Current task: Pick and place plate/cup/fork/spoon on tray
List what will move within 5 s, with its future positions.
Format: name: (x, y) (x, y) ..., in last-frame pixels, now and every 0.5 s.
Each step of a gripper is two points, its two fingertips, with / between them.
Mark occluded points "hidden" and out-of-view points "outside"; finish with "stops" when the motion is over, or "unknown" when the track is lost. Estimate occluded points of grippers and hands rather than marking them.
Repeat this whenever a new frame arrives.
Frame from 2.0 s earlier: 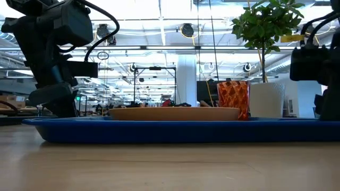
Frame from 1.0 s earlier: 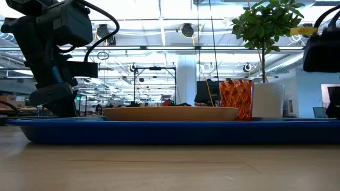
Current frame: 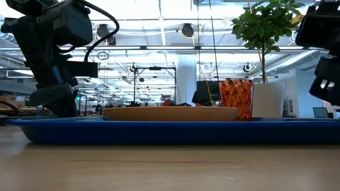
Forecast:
blue tray: (188, 131) (189, 131) (199, 131) stops
orange plate: (171, 115) (173, 115) (181, 115) (183, 115) (183, 115) (184, 115) (187, 115) (201, 113) (209, 113) stops
faceted orange cup: (236, 101) (237, 101) (243, 101) stops
robot's left gripper: (78, 124)/(78, 126) (78, 124)/(78, 126) (87, 122)/(87, 124) (82, 124)/(81, 126) (78, 125)/(77, 127) (78, 124)/(77, 127) (76, 125)/(74, 127) (75, 125)/(73, 127) (75, 125)/(74, 127) (75, 125)/(74, 127) (72, 125)/(71, 127)
robot's right gripper: outside/(327, 76) (310, 22)/(288, 47) outside/(234, 10) (218, 70)/(216, 69) (202, 81)/(194, 79) (197, 104)/(190, 99) (227, 119)/(218, 114) (260, 131)/(249, 124) (248, 91)/(240, 89) (238, 74)/(234, 73) (316, 91)/(309, 87)

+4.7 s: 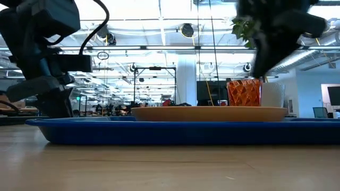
blue tray: (201, 131) (201, 131) (200, 131) (194, 131) (190, 132) (190, 131) (188, 131) (186, 131) stops
orange plate: (209, 115) (209, 115) (208, 115) (201, 115) (194, 115) (194, 115) (191, 115) (189, 115) stops
faceted orange cup: (244, 101) (244, 101) (244, 101) (244, 101) (243, 101) (241, 101) (238, 101) (235, 101) stops
robot's left gripper: (73, 125)/(72, 127) (70, 125)/(68, 128) (68, 125)/(66, 128) (70, 124)/(69, 126) (71, 124)/(70, 126) (71, 124)/(69, 126) (70, 124)/(69, 126) (67, 126)/(66, 128) (63, 118)/(61, 119) (65, 107)/(66, 109) (100, 85)/(102, 86)
robot's right gripper: (259, 79)/(255, 76) outside/(336, 102) outside outside outside outside/(332, 124) (335, 129)/(326, 123) (339, 129)/(329, 123) (332, 116)/(325, 112) (255, 49)/(255, 52) (234, 4)/(232, 11)

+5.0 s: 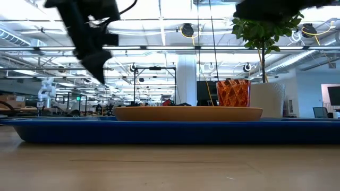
teal plastic fork: hidden hidden hidden hidden (69, 119) (69, 119) (81, 118) hidden hidden hidden hidden
robot's left gripper: (102, 82)/(104, 84) (81, 84)/(83, 85) (61, 106)/(67, 108) (61, 116)/(70, 121) (64, 118)/(65, 119) (62, 118)/(62, 118) (80, 122)/(80, 121) (70, 127)/(70, 127) (62, 123)/(62, 123) (58, 108)/(62, 109) (51, 118)/(61, 120)
robot's right gripper: (236, 7)/(233, 14) (245, 3)/(242, 11) (245, 0)/(242, 8) (246, 5)/(242, 12) (246, 5)/(242, 12) (245, 6)/(242, 12) outside (229, 6)/(230, 5) (216, 14)/(218, 11) (213, 24)/(215, 22) (213, 23)/(215, 21)

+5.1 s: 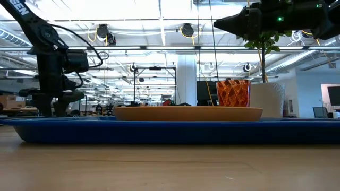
teal plastic fork: hidden hidden hidden (66, 115) (76, 101) (83, 92) (87, 97) (88, 108) (86, 115) (85, 121) (85, 123)
robot's left gripper: (50, 120)/(60, 121) (53, 124)/(60, 124) (55, 124)/(56, 124) (68, 117)/(68, 117) (77, 109)/(77, 109) (90, 86)/(90, 85) (95, 94)/(96, 94) (88, 115)/(88, 115) (82, 118)/(82, 118) (75, 132)/(81, 131) (74, 127)/(81, 125)
robot's right gripper: (213, 23)/(215, 21) (213, 22)/(215, 21) (213, 25)/(214, 24) (213, 27)/(214, 27) (217, 21)/(217, 22) (218, 27)/(217, 26) (226, 45)/(222, 43) (232, 47)/(227, 44) (232, 45)/(227, 41) (232, 42)/(227, 38) (232, 42)/(227, 38)

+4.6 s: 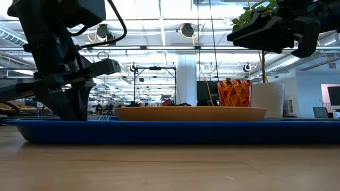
robot's left gripper: (75, 133)/(82, 131) (75, 123)/(82, 121) (75, 107)/(82, 104) outside/(5, 102) outside outside outside outside outside outside outside

